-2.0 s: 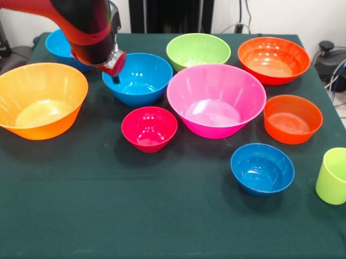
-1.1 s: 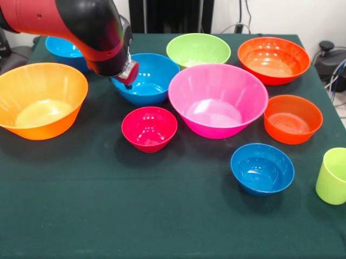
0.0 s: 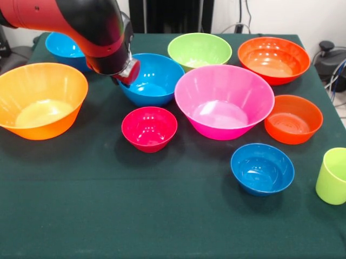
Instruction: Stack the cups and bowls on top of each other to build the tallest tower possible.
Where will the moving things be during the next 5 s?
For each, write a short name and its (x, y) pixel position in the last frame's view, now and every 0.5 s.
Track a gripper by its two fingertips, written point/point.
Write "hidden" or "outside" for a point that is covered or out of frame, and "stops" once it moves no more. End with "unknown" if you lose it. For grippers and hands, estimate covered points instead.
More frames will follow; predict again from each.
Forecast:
large blue bowl: (151, 80) (144, 80) (135, 83) (136, 86) (140, 86) (141, 87) (140, 96) (135, 106) (132, 110) (133, 110) (130, 100)
small red bowl: (149, 129) (145, 136) (141, 145) (141, 145) (141, 145) (141, 146) (140, 155) (139, 164) (139, 167) stops
gripper: (124, 87)/(121, 85) (119, 77)/(119, 77) (110, 74)/(110, 74) (112, 76)/(112, 76) (117, 79)/(117, 79) (117, 79)/(117, 79) (112, 91)/(112, 91) (107, 103)/(107, 103) (106, 104)/(106, 104) (107, 104)/(107, 104) (106, 96)/(106, 96)

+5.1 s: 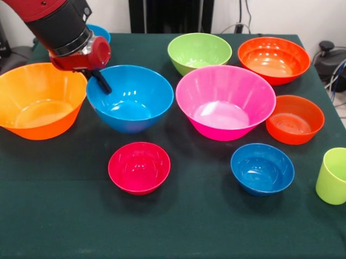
large blue bowl: (130, 98) (135, 93) (144, 93) (151, 96) (143, 116) (127, 135) (129, 140) (131, 140) (133, 139) (140, 140) (149, 140)
gripper: (106, 92)/(106, 92) (112, 87)/(112, 87) (120, 88)/(120, 88) (125, 90)/(125, 90) (118, 109)/(118, 109) (102, 127)/(102, 127) (104, 132)/(104, 132) (106, 132)/(106, 132) (108, 132)/(108, 132) (116, 133)/(116, 133) (123, 134)/(123, 134)

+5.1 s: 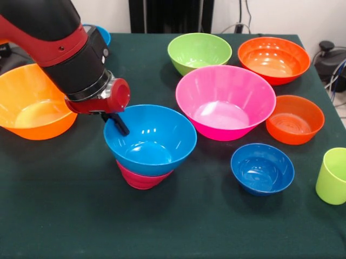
large blue bowl: (150, 140) (150, 138) (150, 140) (151, 141) (150, 141) (147, 143) (139, 148) (136, 151) stops
small red bowl: (144, 164) (146, 163) (147, 165) (147, 165) (147, 166) (144, 167) (139, 169) (138, 170) stops
gripper: (123, 134)/(123, 134) (121, 136)/(121, 136) (119, 139)/(119, 139) (119, 140)/(119, 140) (118, 141)/(118, 141) (115, 140)/(115, 140) (116, 139)/(97, 136) stops

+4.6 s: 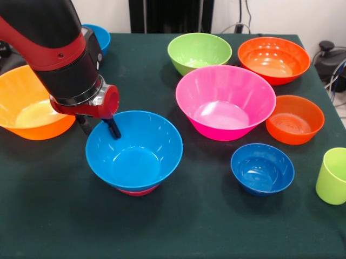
gripper: (115, 137)/(96, 135) (115, 137)/(95, 134) (109, 129)/(89, 126) (107, 121)/(86, 119) (114, 110)/(93, 108) (123, 95)/(103, 94) (115, 94)/(97, 94) (141, 102)/(124, 102) (157, 93)/(140, 95) (144, 80)/(129, 82) (140, 65)/(125, 68)

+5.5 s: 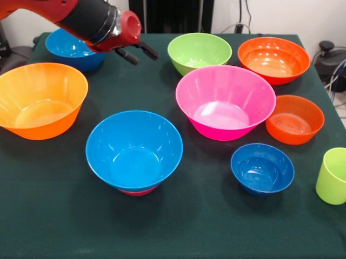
gripper: (154, 58)/(139, 62) (163, 62)/(148, 66) (171, 68)/(156, 72) (174, 68)/(159, 73) (176, 71)/(161, 76) (179, 76)/(163, 81) (187, 79)/(171, 84) (212, 90)/(196, 94) (218, 95)/(201, 99) (212, 96)/(195, 99) (212, 96)/(195, 99)

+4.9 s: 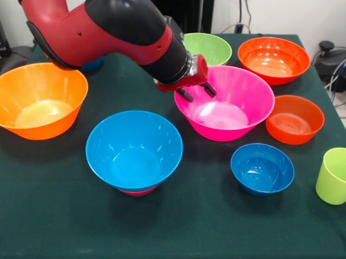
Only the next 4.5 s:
large pink bowl: (224, 103) (224, 103) (224, 103) (222, 103) (218, 103) (211, 103) (207, 103) stops
gripper: (212, 96)/(195, 99) (211, 95)/(194, 99) (205, 93)/(188, 97) (201, 94)/(184, 97) (199, 95)/(181, 98) (190, 97)/(172, 99) (188, 99)/(170, 101) (186, 96)/(168, 98) (181, 79)/(162, 81) (176, 77)/(157, 79)

